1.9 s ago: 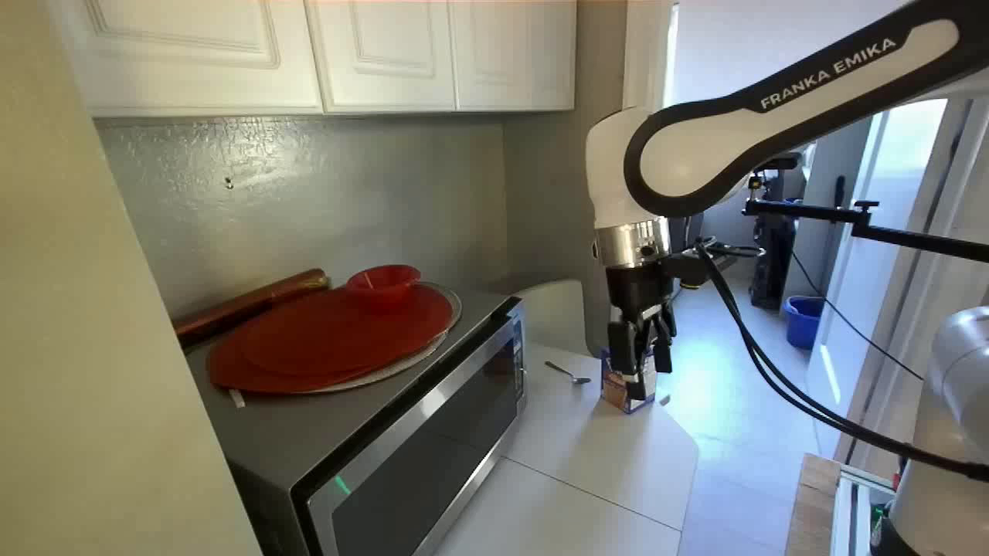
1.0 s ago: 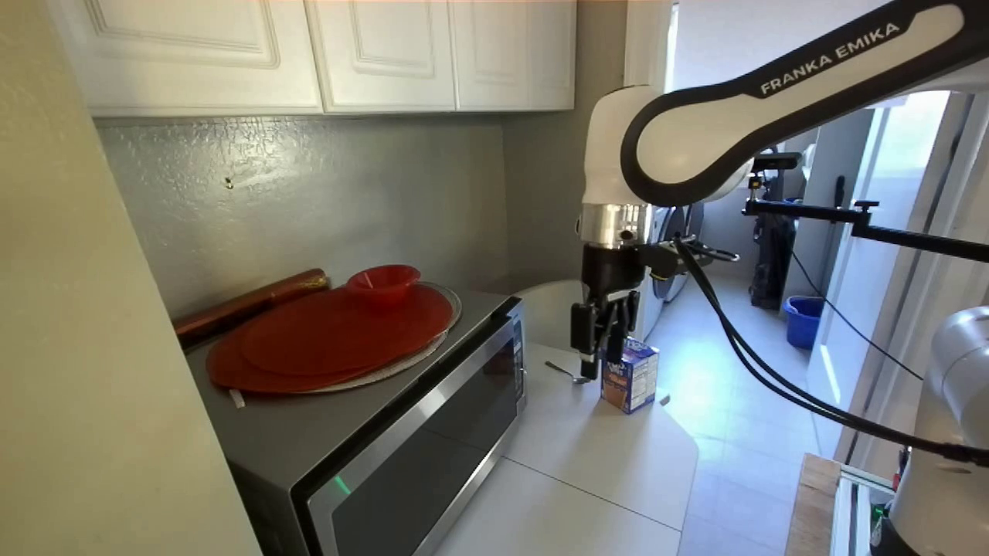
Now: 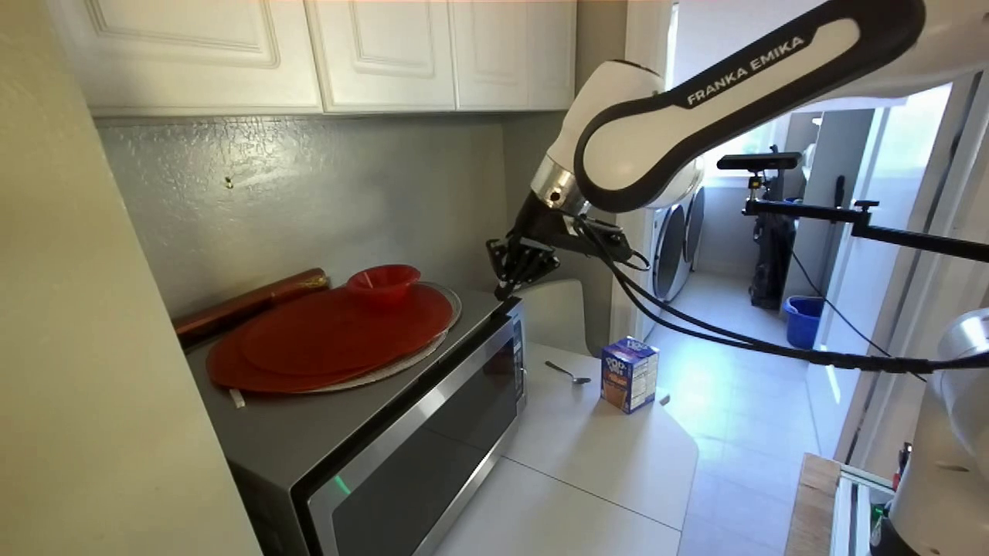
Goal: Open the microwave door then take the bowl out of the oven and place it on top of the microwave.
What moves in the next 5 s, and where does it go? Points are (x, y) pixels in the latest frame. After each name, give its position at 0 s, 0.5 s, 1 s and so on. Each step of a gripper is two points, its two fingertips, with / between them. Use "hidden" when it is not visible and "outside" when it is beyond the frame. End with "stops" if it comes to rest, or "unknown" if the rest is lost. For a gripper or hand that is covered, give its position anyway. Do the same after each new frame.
microwave door: (427, 454) (427, 454) (427, 454) (427, 454) (427, 454) (427, 454) (427, 454) (429, 456) (441, 463) (453, 470) (471, 483)
gripper: (500, 296)/(500, 296) (506, 297)/(505, 297) (500, 298)/(500, 298) (497, 307)/(497, 307) (488, 313)/(487, 313) (490, 315)/(490, 315) (489, 318)/(489, 318) (487, 317)/(486, 317) (488, 319)/(488, 319) (517, 326)/(516, 326) (577, 350)/(576, 350)

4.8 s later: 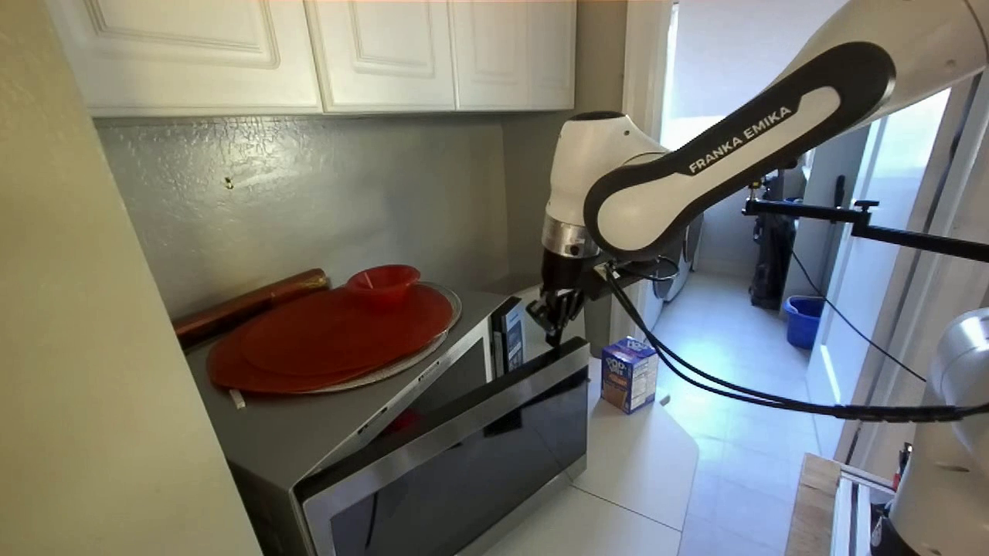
microwave door: (460, 474) (488, 496) (513, 519) (522, 541) (517, 551) (503, 553) (499, 554) stops
gripper: (553, 341)/(553, 341) (618, 351)/(617, 351) (568, 351)/(561, 351) (544, 374)/(512, 370) (546, 387)/(504, 380) (543, 392)/(500, 382) (523, 404)/(483, 386) (510, 416)/(474, 393) (506, 418)/(471, 395) (499, 426)/(464, 399) (481, 432)/(449, 401)

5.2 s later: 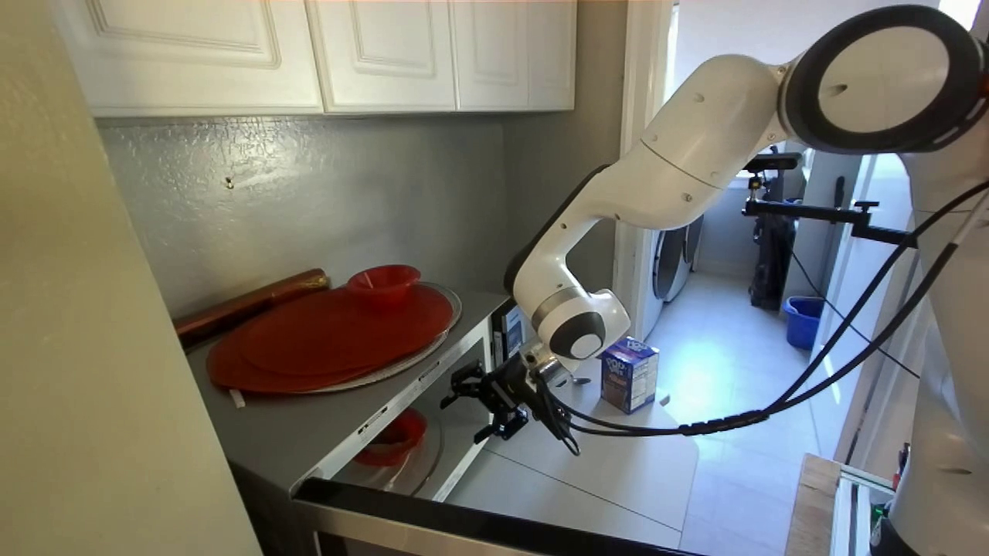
red bowl with food: (386, 436) (386, 436) (386, 436) (386, 436) (386, 436) (382, 434) (383, 440) (415, 458) (456, 478) (507, 491) (542, 493)
gripper: (476, 439)/(445, 408) (460, 441)/(433, 408) (448, 447)/(424, 413) (435, 444)/(419, 419) (424, 443)/(414, 428) (415, 437)/(414, 436) (419, 447)/(418, 446) (458, 470)/(457, 469) (492, 466)/(491, 466) (539, 471)/(538, 471) (567, 467)/(567, 466)

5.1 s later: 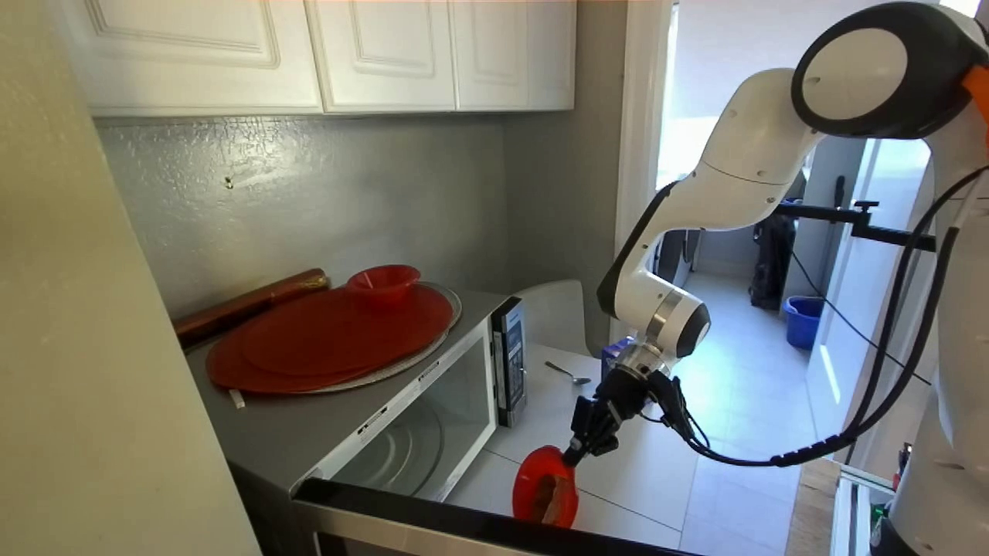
red bowl with food: (546, 493) (580, 461) (572, 408) (561, 353) (536, 296) (419, 226) (372, 236) (343, 254) (350, 274) (348, 303) (308, 339)
gripper: (571, 465)/(570, 465) (611, 427)/(611, 426) (638, 377)/(638, 376) (634, 325)/(634, 324) (583, 257)/(583, 255) (471, 187)/(471, 185) (396, 205)/(396, 203) (375, 227)/(375, 225) (379, 242)/(379, 242) (364, 282)/(364, 281) (339, 322)/(339, 321)

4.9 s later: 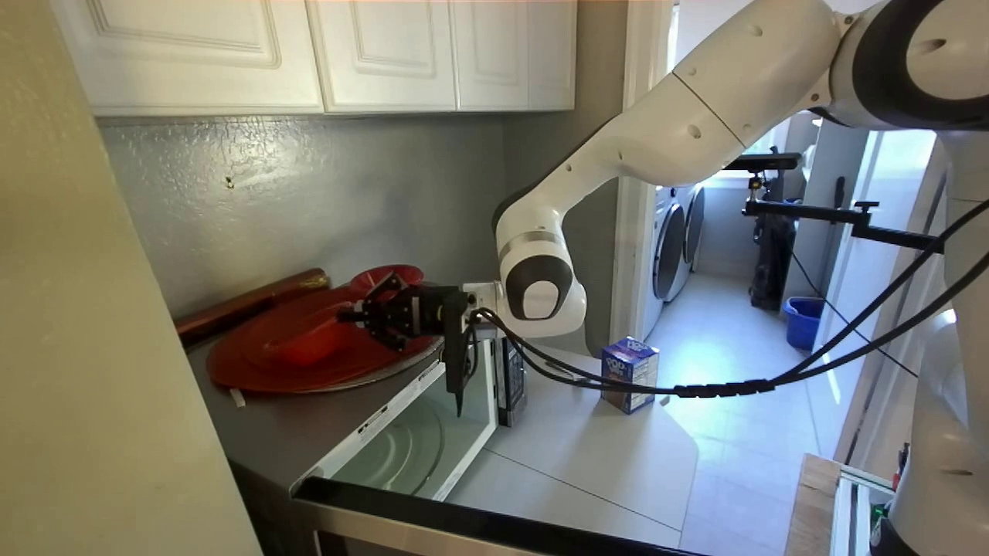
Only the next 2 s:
gripper: (339, 319)/(339, 318) (348, 342)/(345, 329) (384, 352)/(374, 312) (477, 355)/(461, 312) (542, 321)/(527, 289)

